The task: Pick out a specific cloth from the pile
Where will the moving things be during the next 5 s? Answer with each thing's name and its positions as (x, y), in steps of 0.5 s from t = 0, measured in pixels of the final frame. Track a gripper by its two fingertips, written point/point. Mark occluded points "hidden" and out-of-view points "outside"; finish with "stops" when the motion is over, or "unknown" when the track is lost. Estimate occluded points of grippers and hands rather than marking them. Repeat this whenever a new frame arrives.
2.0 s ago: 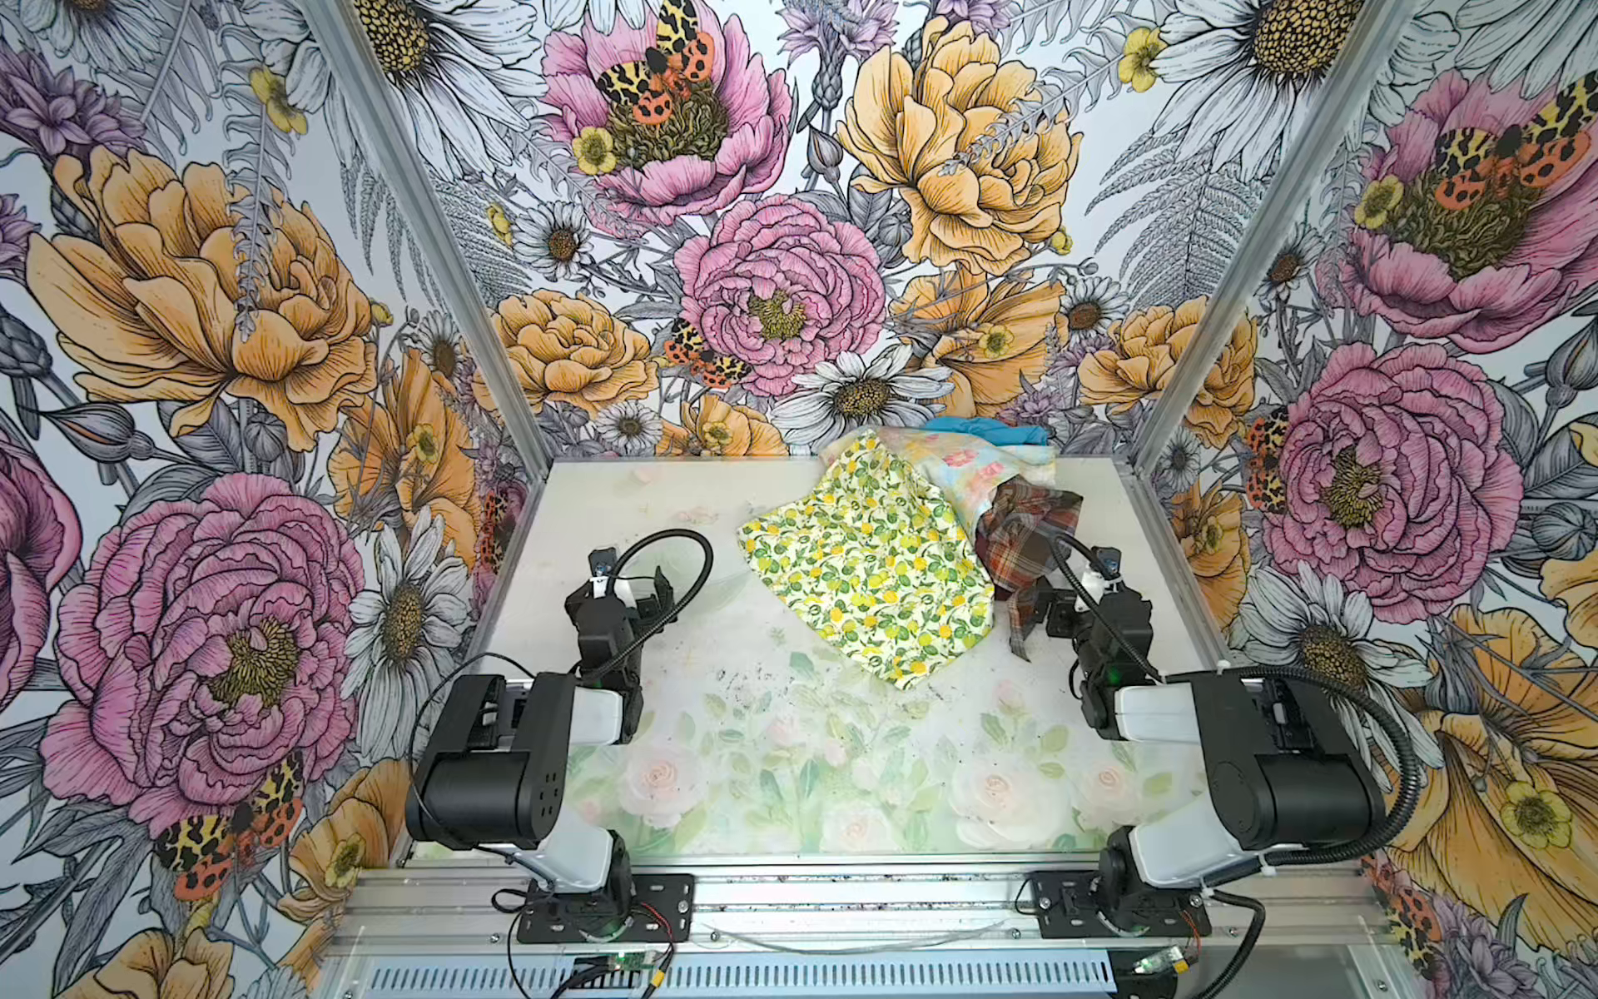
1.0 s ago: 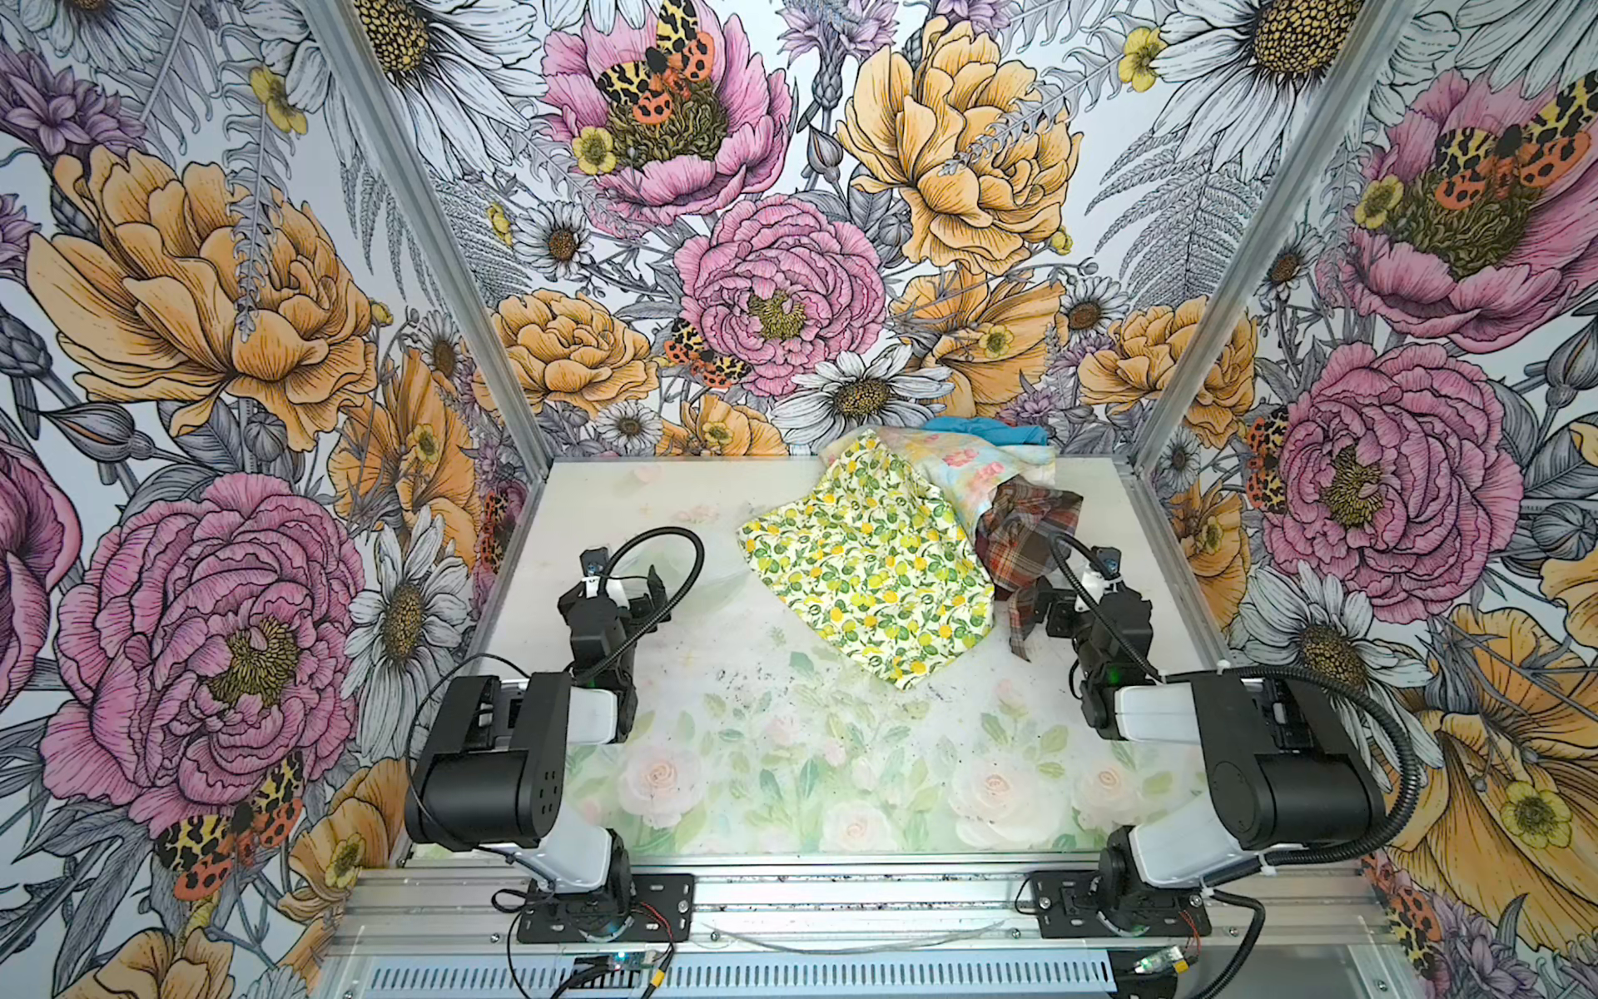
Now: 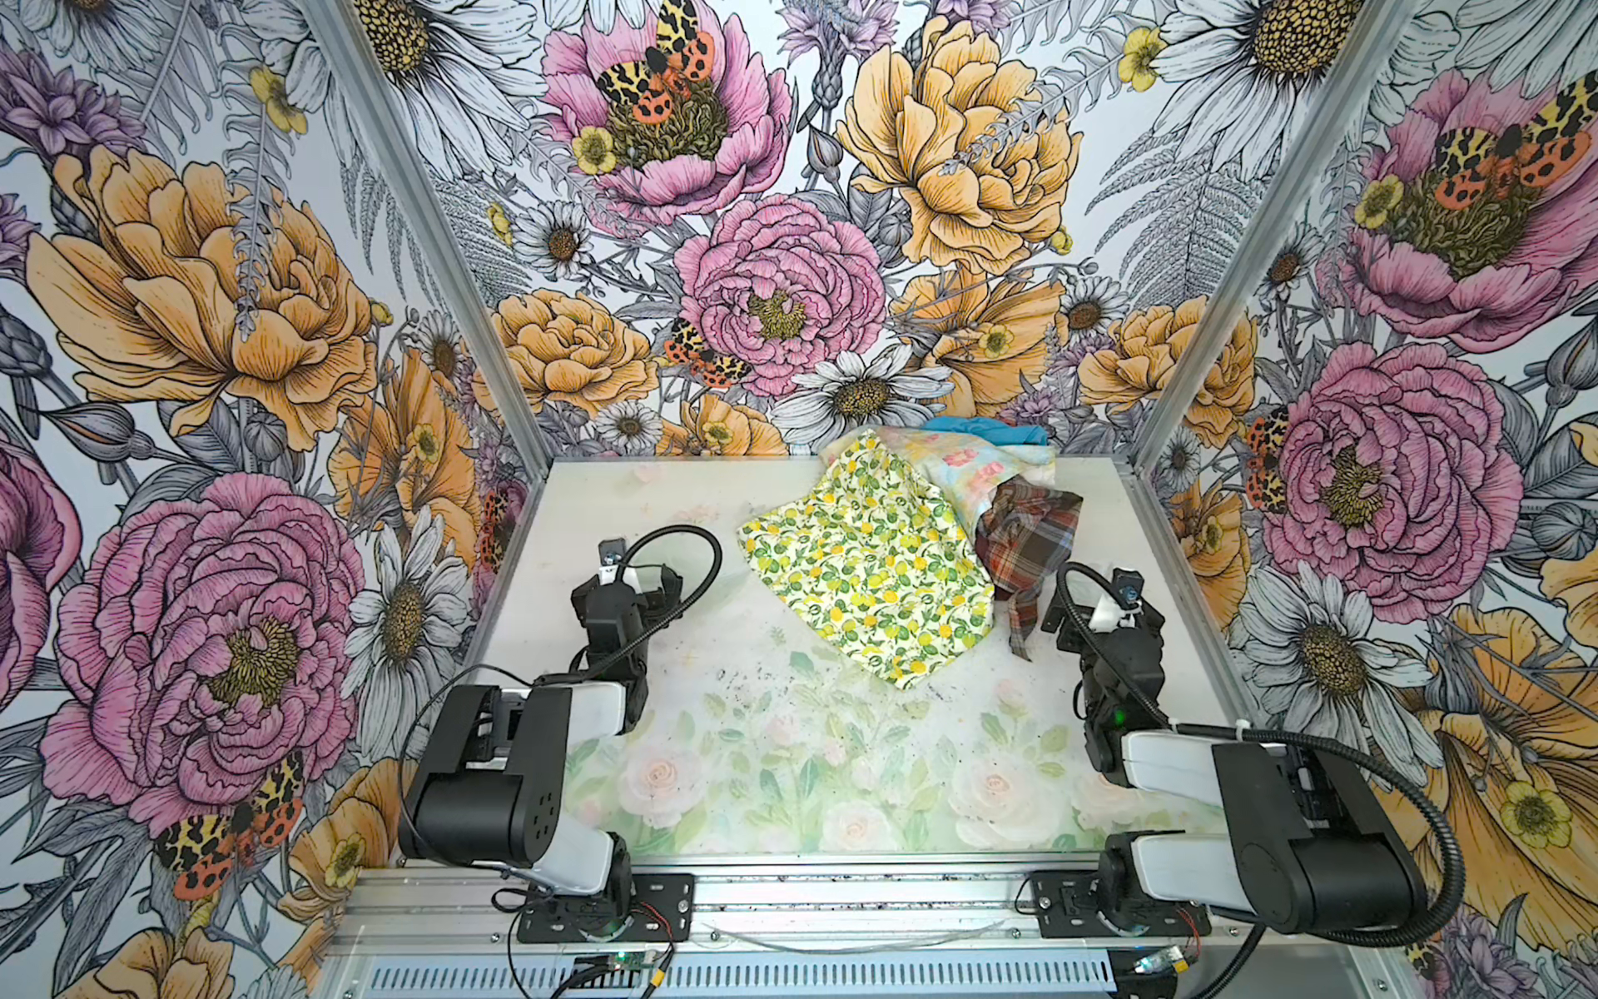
red plaid cloth: (1026, 544) (1026, 544) (1026, 544) (1026, 544) (1024, 544) (1028, 526) (1062, 464) (1105, 383) (1085, 433) (1063, 456) (1030, 476)
lemon print cloth: (874, 564) (874, 564) (874, 564) (874, 564) (874, 564) (874, 565) (874, 573) (871, 595) stops
bright blue cloth: (989, 435) (989, 435) (989, 435) (989, 435) (989, 435) (989, 435) hidden (1044, 509) hidden hidden hidden
left gripper: (607, 567)/(667, 564) (631, 499)/(689, 495) (723, 527)/(772, 533) (795, 562)/(836, 576) (832, 589)/(861, 607) (842, 597)/(866, 617) (842, 597)/(866, 617) (846, 592)/(871, 613) (915, 523)/(937, 547) (969, 468)/(984, 487) (981, 432)/(991, 442)
right gripper: (1059, 594)/(1114, 592) (1075, 594)/(1122, 588) (1082, 579)/(1108, 549) (1046, 552)/(1067, 525) (1016, 542)/(1032, 518) (1025, 516)/(1033, 508) (1085, 416)/(1093, 405) (1146, 255)/(1155, 243) (1137, 305)/(1147, 291) (1126, 348)/(1137, 326) (1092, 408)/(1106, 377)

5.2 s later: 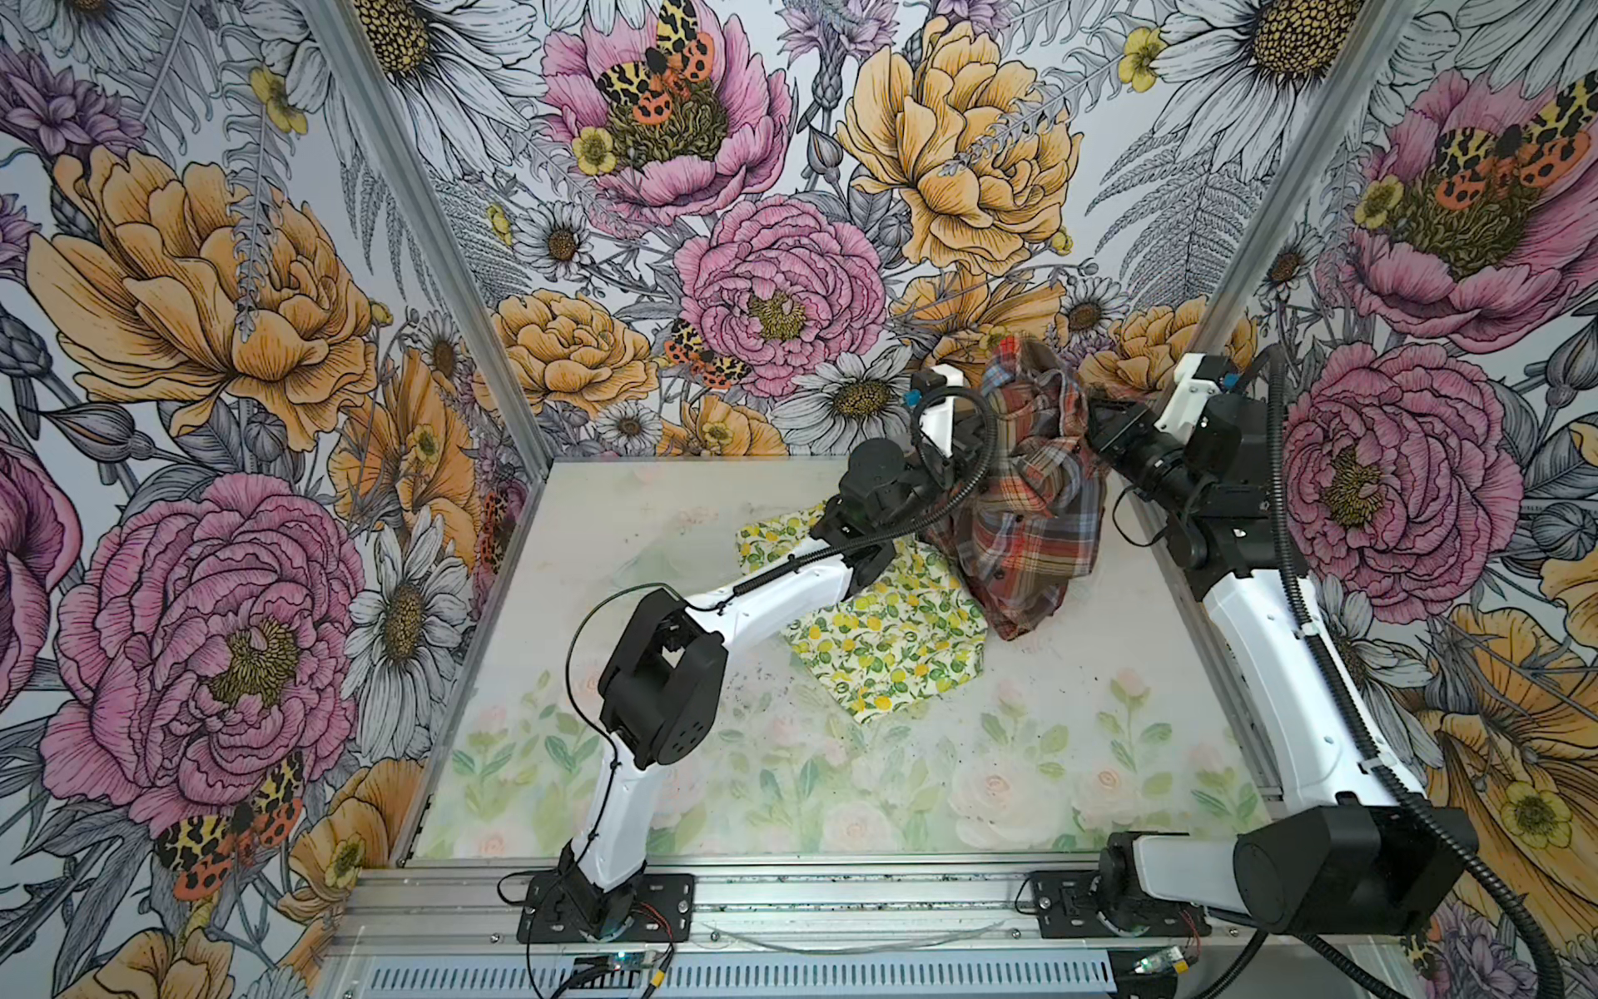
red plaid cloth: (1016, 485) (961, 434) (834, 392) (672, 392) (614, 435) (603, 499) (603, 591) (618, 610) (624, 605) (612, 569) (609, 544)
left gripper: (986, 417)/(994, 425) (926, 338)/(933, 345) (783, 279)/(791, 286) (619, 274)/(629, 279) (551, 326)/(561, 331) (537, 409)/(547, 414) (564, 519)/(574, 524) (594, 568)/(603, 573) (613, 588)/(620, 593) (600, 552)/(609, 552) (589, 529)/(605, 518)
right gripper: (1079, 432)/(1094, 397) (1055, 472)/(1071, 433) (1030, 494)/(1030, 456) (998, 499)/(992, 461) (982, 501)/(974, 462) (975, 509)/(965, 471) (978, 522)/(969, 484) (988, 537)/(980, 499) (994, 554)/(987, 516) (987, 564)/(982, 528) (984, 565)/(979, 529)

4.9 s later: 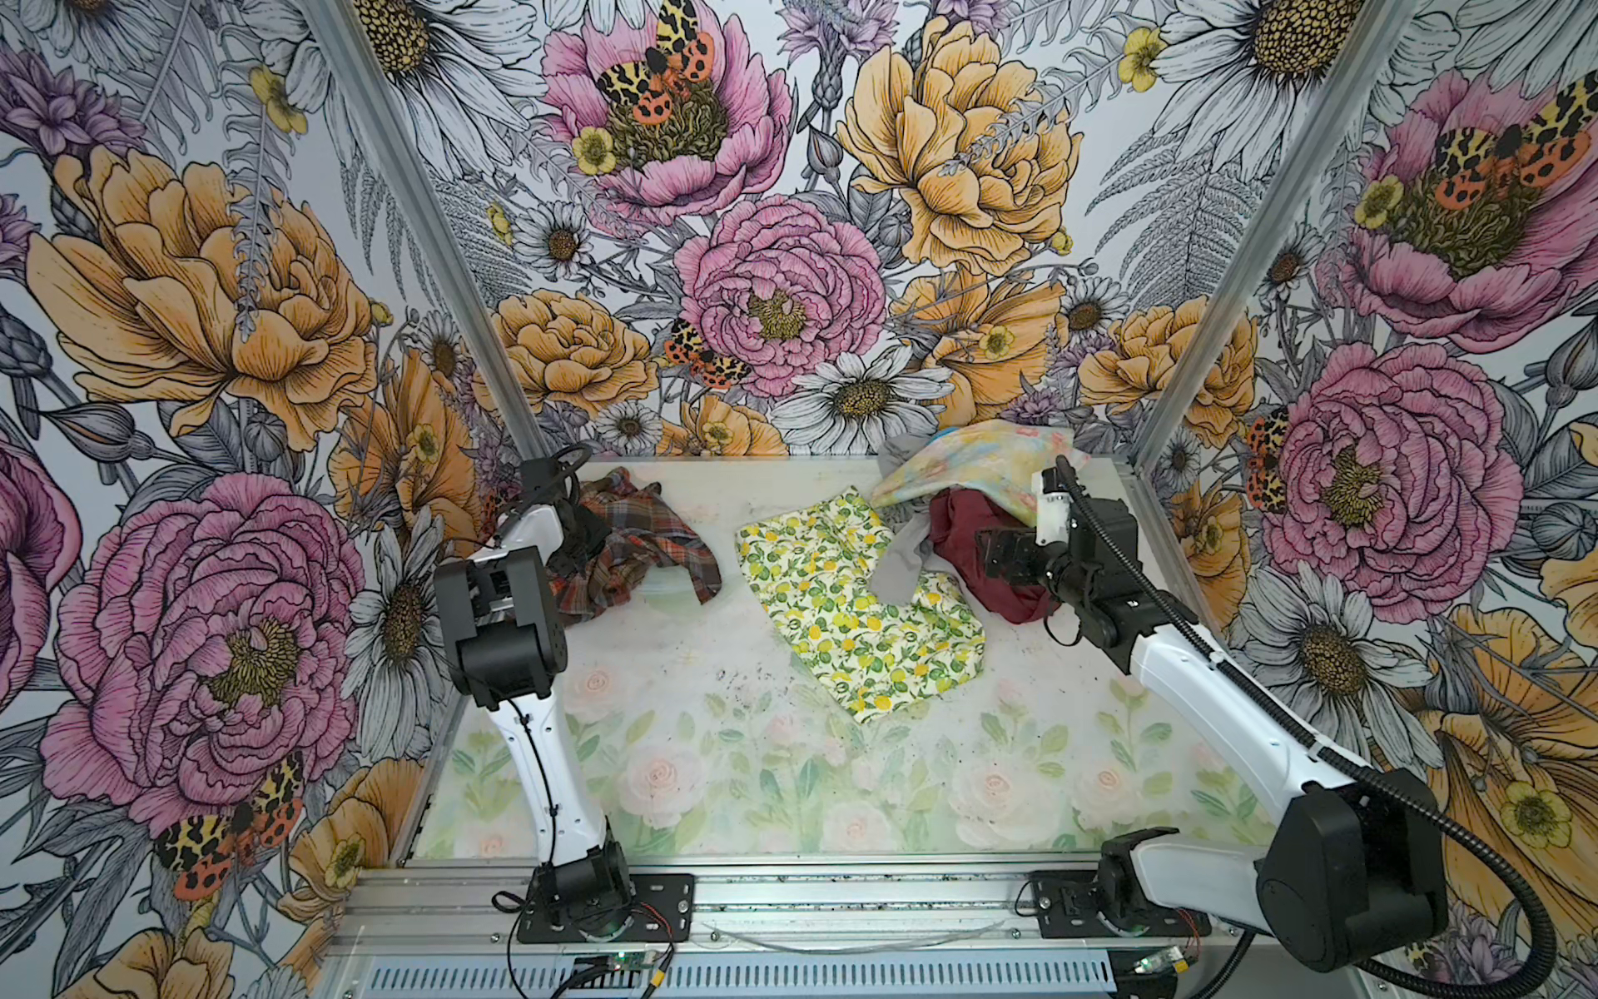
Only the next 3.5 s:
left gripper: (594, 529)/(604, 522) (567, 529)/(607, 499) (589, 497)/(637, 482) (584, 519)/(639, 517) (582, 569)/(644, 566) (597, 589)/(662, 585) (600, 582)/(662, 577) (597, 577)/(659, 572)
right gripper: (984, 567)/(979, 532) (984, 557)/(979, 519) (999, 552)/(1004, 514) (1016, 567)/(1031, 532) (1037, 602)/(1071, 574) (1035, 608)/(1083, 596) (1036, 598)/(1090, 591) (1041, 583)/(1096, 578)

